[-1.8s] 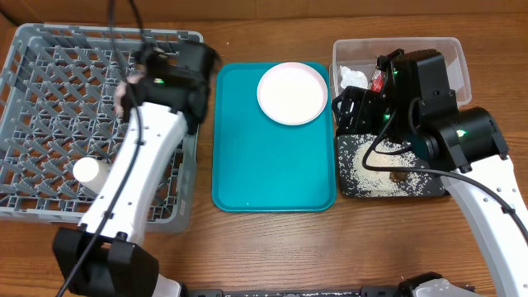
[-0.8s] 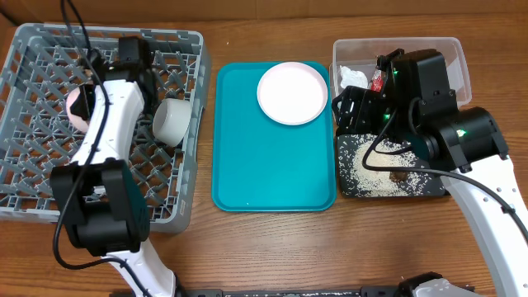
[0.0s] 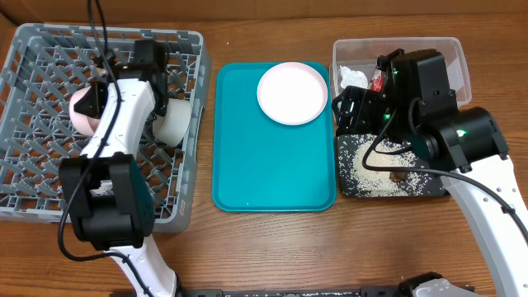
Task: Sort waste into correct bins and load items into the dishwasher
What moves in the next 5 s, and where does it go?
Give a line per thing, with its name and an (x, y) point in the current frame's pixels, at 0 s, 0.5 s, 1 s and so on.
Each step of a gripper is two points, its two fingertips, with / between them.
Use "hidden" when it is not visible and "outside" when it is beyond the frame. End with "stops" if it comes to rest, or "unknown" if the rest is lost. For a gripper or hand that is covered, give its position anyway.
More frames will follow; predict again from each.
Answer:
pink bowl: (89, 111) (102, 109) (114, 111) (125, 116) (131, 120) (131, 120) (131, 120) hidden hidden hidden (131, 120)
pink plate: (292, 93) (292, 93) (292, 93) (292, 93) (292, 93) (290, 105) (280, 112) (199, 60) (150, 73) (101, 85) (74, 95)
robot's left gripper: (77, 109)/(77, 109) (89, 105)/(90, 105) (119, 113)/(131, 116) (166, 83)/(211, 82) (248, 102)/(272, 98) (258, 124)/(267, 121) (245, 112)/(245, 112) (140, 71)/(141, 71) (20, 82)/(20, 82) (15, 82)/(15, 82) (38, 89)/(52, 91)

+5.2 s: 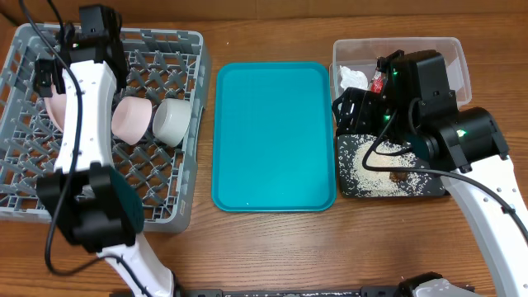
robot's left gripper: (36, 87)/(82, 89) (82, 108)/(145, 103) (119, 147)/(176, 137) (132, 140)/(185, 128) (142, 132)/(193, 120) (152, 127)/(200, 115) (158, 126)/(205, 114) (159, 125)/(206, 115) (96, 102)/(158, 95) (110, 165)/(162, 157) (129, 172)/(175, 165)
robot's right gripper: (335, 107)/(370, 114) (336, 105)/(378, 110) (361, 116)/(407, 114) (369, 98)/(419, 97) (391, 147)/(439, 147) (390, 162)/(433, 162) (385, 165)/(427, 166) stops

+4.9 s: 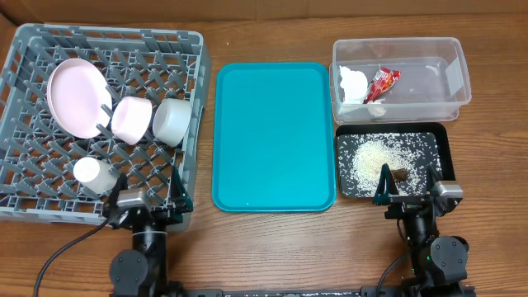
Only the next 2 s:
robot's left gripper: (125, 174)/(173, 167) (141, 177)/(184, 171) stops

